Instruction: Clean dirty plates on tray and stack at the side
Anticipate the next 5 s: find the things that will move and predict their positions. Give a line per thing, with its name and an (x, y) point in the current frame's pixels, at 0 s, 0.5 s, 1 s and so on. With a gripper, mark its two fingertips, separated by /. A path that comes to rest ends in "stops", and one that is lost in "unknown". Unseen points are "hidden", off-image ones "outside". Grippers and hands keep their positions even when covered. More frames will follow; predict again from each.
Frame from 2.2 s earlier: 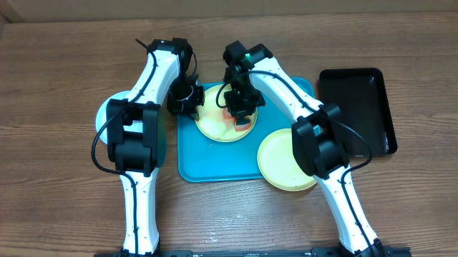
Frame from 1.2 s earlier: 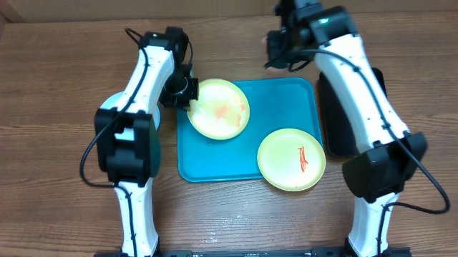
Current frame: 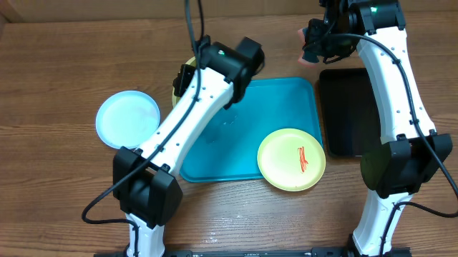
yellow plate: (195, 86) (202, 80) (204, 84) (203, 87) (191, 93) (148, 92) (115, 99) (118, 114) (128, 117) stops
robot's left gripper: (175, 84)/(175, 84) (185, 76)/(185, 76) (183, 76)/(183, 76) (182, 94)/(182, 94) (166, 97)/(167, 97) (114, 104)/(114, 104) (75, 122)/(75, 122) (93, 139)/(93, 139) (103, 140)/(112, 130) (140, 108)/(157, 101) (240, 124)/(258, 124)

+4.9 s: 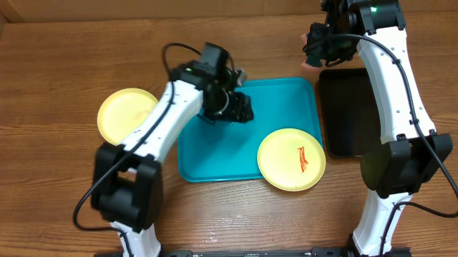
yellow plate: (291, 160) (291, 160) (287, 157) (268, 143) (249, 129) (242, 121) (240, 120) (240, 121) stops
pink and green sponge: (311, 51) (311, 52) (309, 52) (301, 54) (292, 56) (260, 91) (255, 114) (248, 122) (248, 124) (252, 121) (246, 124)
robot's left gripper: (232, 115)/(250, 115) (255, 152)/(273, 155) (257, 156)/(264, 157) (252, 152)/(252, 152) (216, 128)/(216, 128) (210, 125)/(210, 125) stops
robot's right gripper: (311, 56)/(311, 56) (311, 57)/(311, 57) (311, 57)/(311, 57) (311, 57)/(311, 57) (297, 58)/(297, 58) (260, 96)/(260, 96) (256, 115)/(256, 115) (245, 120)/(245, 120) (246, 131)/(246, 131) (253, 113)/(253, 113) (241, 135)/(241, 135)

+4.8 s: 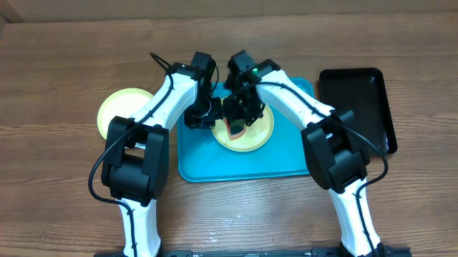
yellow plate: (242, 122) (243, 124) (242, 123) (243, 123) (241, 120) (241, 119) (241, 118) (235, 114) (229, 109) (219, 103) (216, 96)
pink and green sponge: (235, 127) (264, 121) (237, 119) (256, 124) (258, 112) (258, 109) (259, 106) (263, 91) (266, 76) (285, 58) (300, 56)
robot's left gripper: (212, 127)/(212, 127) (212, 127)/(213, 127) (212, 127)/(212, 127) (212, 126)/(212, 126) (209, 127)/(217, 125) (210, 125)/(218, 124) (214, 126)/(214, 126) (214, 127)/(214, 127) (212, 126)/(212, 126) (187, 105)/(187, 105) (189, 99)/(189, 99)
robot's right gripper: (231, 129)/(231, 129) (267, 120)/(267, 120) (232, 120)/(232, 120) (256, 125)/(256, 125) (256, 111)/(256, 111) (254, 112)/(254, 112) (252, 113)/(252, 113) (244, 129)/(244, 129) (256, 99)/(256, 99) (287, 61)/(288, 61) (311, 59)/(311, 59)

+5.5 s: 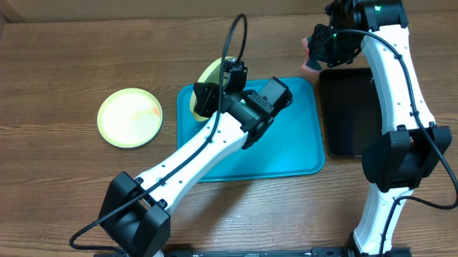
yellow plate: (215, 89) (220, 90) (206, 96) (151, 99) (125, 109) (130, 117) stops
pink and green sponge: (311, 55) (311, 55) (311, 55) (311, 56) (311, 57) (312, 59) (328, 70) (368, 89) (357, 110) (354, 111) (352, 112)
robot's left gripper: (194, 85)/(194, 85) (197, 81)/(197, 81) (186, 102)/(186, 102) (110, 110)/(110, 110) (101, 130)/(101, 129) (93, 141)/(108, 129) (104, 112)/(124, 102) (140, 99)/(165, 93) (146, 98)/(172, 93) (141, 97)/(175, 91) (133, 85)/(170, 78)
robot's right gripper: (311, 59)/(311, 59) (311, 59)/(311, 59) (311, 59)/(311, 59) (311, 60)/(311, 60) (311, 60)/(311, 60) (311, 61)/(311, 61) (330, 75)/(330, 75) (368, 91)/(368, 91) (355, 115)/(356, 115) (345, 107)/(371, 102) (370, 56)/(416, 50)

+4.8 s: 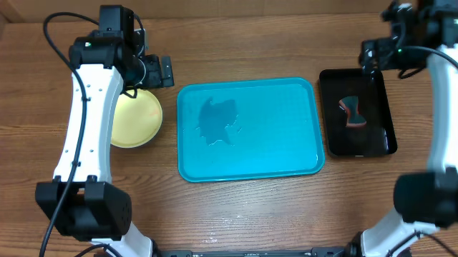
robot's left gripper: (134, 85)/(170, 78) (133, 85)/(169, 78) (133, 85)/(170, 78) (133, 85)/(170, 78) (133, 85)/(170, 78) (133, 85)/(169, 78) (133, 85)/(169, 78) (133, 85)/(170, 78) (131, 84)/(168, 77) (108, 66)/(153, 65) (115, 131)/(157, 133)
robot's right gripper: (358, 64)/(398, 57) (375, 64)/(425, 63) (376, 66)/(425, 69) (354, 49)/(403, 45) (336, 110)/(379, 103) (330, 139)/(370, 133) (330, 146)/(369, 142) stops

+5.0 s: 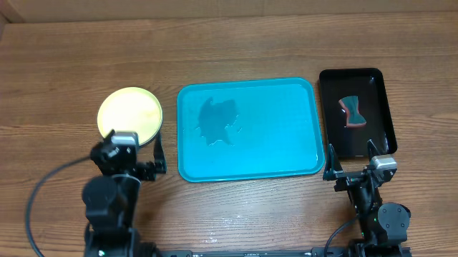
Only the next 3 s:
robot's left gripper: (115, 131)/(157, 133) (125, 148)/(165, 152) stops

